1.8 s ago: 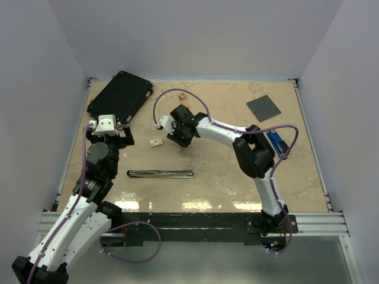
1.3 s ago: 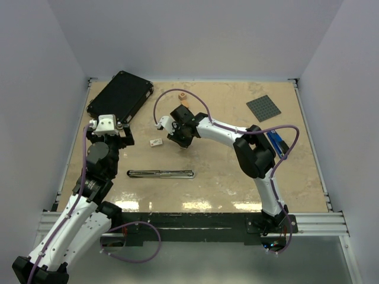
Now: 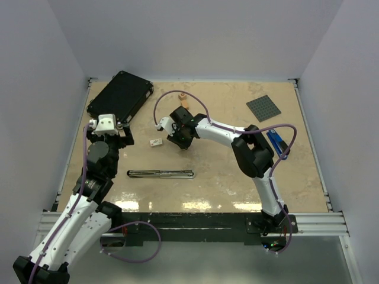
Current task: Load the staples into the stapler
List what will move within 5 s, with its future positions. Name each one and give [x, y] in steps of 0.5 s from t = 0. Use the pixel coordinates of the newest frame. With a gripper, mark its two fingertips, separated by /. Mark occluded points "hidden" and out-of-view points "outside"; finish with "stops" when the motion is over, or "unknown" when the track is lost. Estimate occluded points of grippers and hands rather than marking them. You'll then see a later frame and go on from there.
robot's right gripper: [181, 148]/[182, 145] [181, 147]/[182, 145] [180, 139]/[181, 137] [199, 161]/[200, 159] [200, 164]/[205, 159] [200, 163]/[204, 160] [200, 161]/[202, 160] [187, 160]/[188, 158] [178, 171]/[179, 169] stops

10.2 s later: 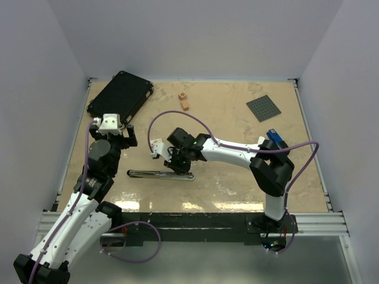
robot's right gripper: [177, 172]/[178, 170] [177, 172]/[178, 170] [178, 173]/[178, 171] [177, 174]/[178, 170] [179, 167]/[183, 156] [185, 179]/[191, 166] [181, 194]/[186, 181] [175, 178]/[183, 168] [175, 182]/[181, 174] stops

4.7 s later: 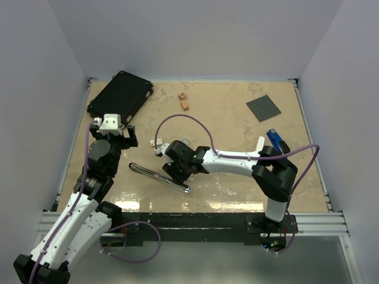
robot's right gripper: [175, 181]/[180, 176] [176, 180]/[179, 177] [176, 180]/[178, 178] [184, 163]/[186, 162] [193, 170]/[198, 166] [192, 171]/[200, 164] [193, 171]/[199, 166] [195, 169]/[197, 167] [193, 166]/[195, 165] [175, 171]/[177, 170] [171, 179]/[172, 177]

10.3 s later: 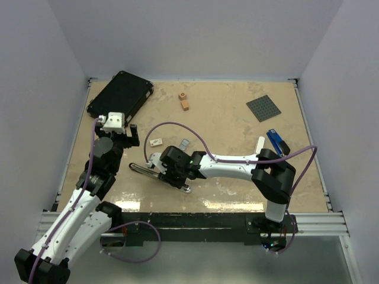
robot's left gripper: [113, 124]/[135, 126] [112, 124]/[135, 126] [112, 124]/[135, 126] [112, 124]/[135, 125] [112, 124]/[135, 125] [112, 124]/[134, 125] [112, 124]/[135, 125] [112, 124]/[135, 125] [114, 128]/[137, 127] [118, 152]/[137, 144] [123, 167]/[140, 156]
robot's right gripper: [172, 185]/[174, 179] [171, 181]/[174, 174] [170, 182]/[173, 176] [169, 180]/[172, 174] [168, 176]/[172, 170] [169, 178]/[173, 172] [173, 180]/[176, 173] [182, 184]/[186, 178] [183, 184]/[189, 175] [186, 193]/[192, 185] [180, 184]/[182, 182]

